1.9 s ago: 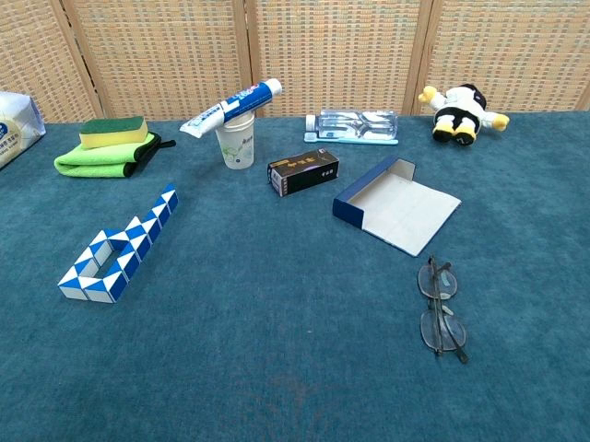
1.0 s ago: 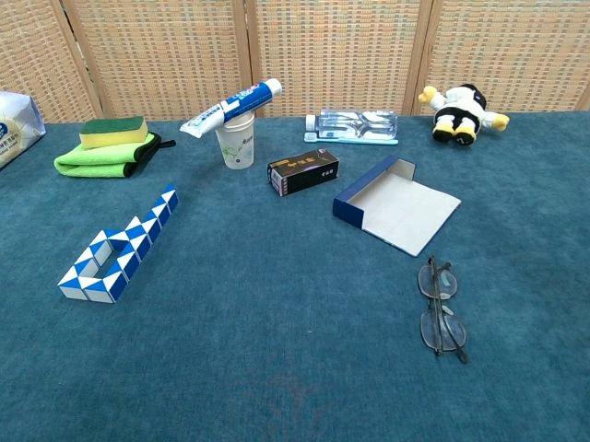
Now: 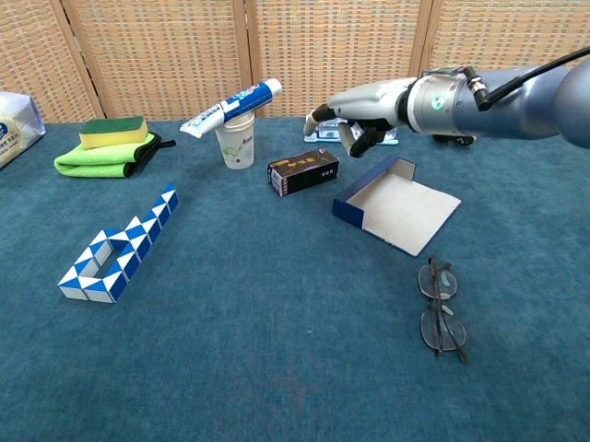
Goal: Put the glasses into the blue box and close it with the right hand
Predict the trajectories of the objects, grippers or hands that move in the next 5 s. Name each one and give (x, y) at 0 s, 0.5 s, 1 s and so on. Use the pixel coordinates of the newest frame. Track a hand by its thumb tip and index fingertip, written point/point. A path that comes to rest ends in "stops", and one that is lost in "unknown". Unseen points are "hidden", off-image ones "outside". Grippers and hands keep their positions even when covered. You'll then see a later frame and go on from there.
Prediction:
blue glasses box: (395, 204) (395, 204) (395, 204) (438, 228) (449, 234) stops
five-fingered robot hand: (342, 125)/(306, 134) (357, 143)/(329, 155) (380, 157)/(356, 167) (422, 183)/(409, 179) (435, 159)/(418, 151) (446, 187)/(402, 153) (426, 260)/(365, 226) (413, 292)/(356, 274) (428, 297)/(377, 286) (431, 298)/(394, 295) (442, 295)/(407, 288)

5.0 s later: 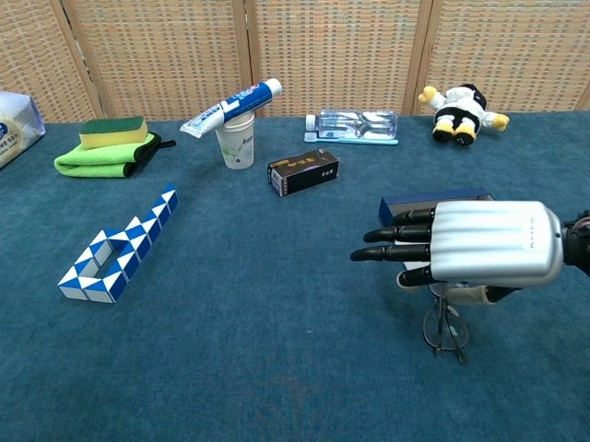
dark-framed glasses: (446, 308) (463, 310) (464, 311) (464, 311) (472, 310) (473, 295) (452, 250) (444, 225) (456, 225) (462, 221) (463, 224)
five-fingered robot hand: (442, 295)/(407, 288) (460, 296)/(420, 285) (478, 295)/(438, 283) (483, 306)/(446, 294) (470, 302)/(465, 297) (467, 285)/(465, 279) (448, 242)/(446, 236) (440, 217)/(439, 211) (453, 218)/(452, 212) (459, 216)/(459, 210) (460, 217)/(453, 201)

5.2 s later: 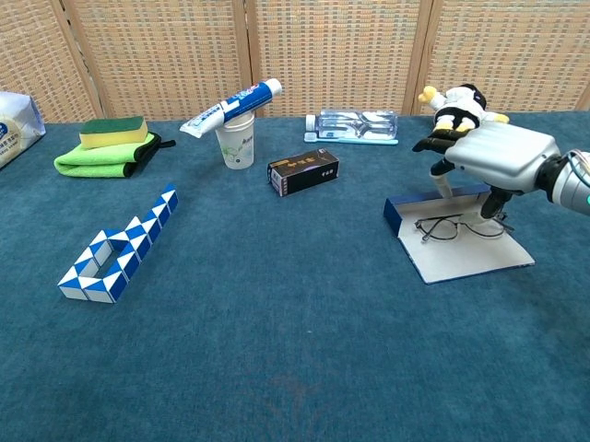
dark-framed glasses: (464, 227) (464, 227) (464, 227) (463, 227) (462, 226) (458, 221) (452, 215) (451, 217) (451, 222) (462, 231) (479, 246)
blue glasses box: (455, 233) (455, 233) (455, 233) (455, 232) (454, 230) (449, 221) (442, 209) (444, 211) (450, 216) (463, 227) (480, 244)
five-fingered robot hand: (460, 219)/(449, 196) (473, 211)/(437, 173) (482, 257)/(432, 214) (478, 274)/(428, 234) (476, 277)/(429, 236) (469, 262)/(428, 228) (459, 238)/(430, 215) (459, 229)/(443, 213) (469, 216)/(461, 206) (492, 221)/(479, 211) (515, 230)/(497, 222)

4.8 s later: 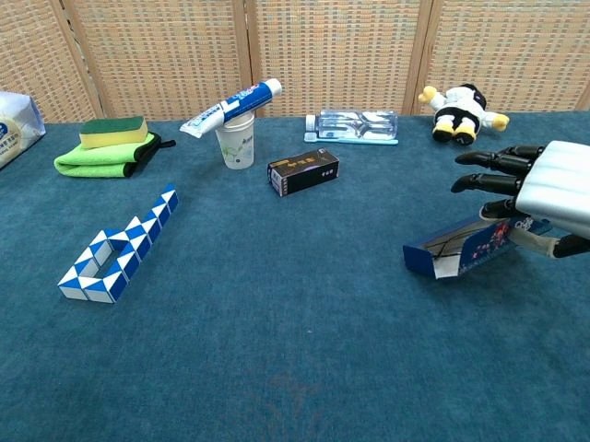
dark-framed glasses: (475, 245) (486, 249) (496, 257) (493, 266) (480, 268) hidden hidden hidden hidden hidden hidden
blue glasses box: (476, 242) (486, 248) (495, 256) (491, 265) (478, 266) (478, 262) (478, 262) (478, 262) (466, 256) (467, 262) (467, 262)
five-fingered robot hand: (510, 234)/(493, 225) (522, 225)/(503, 217) (532, 230)/(512, 224) (523, 243)/(502, 239) (499, 245)/(462, 233) (507, 250)/(411, 201) (533, 282)/(427, 224) (518, 289)/(413, 239) (478, 272)/(427, 248) (509, 268)/(422, 211) (576, 233)/(489, 134)

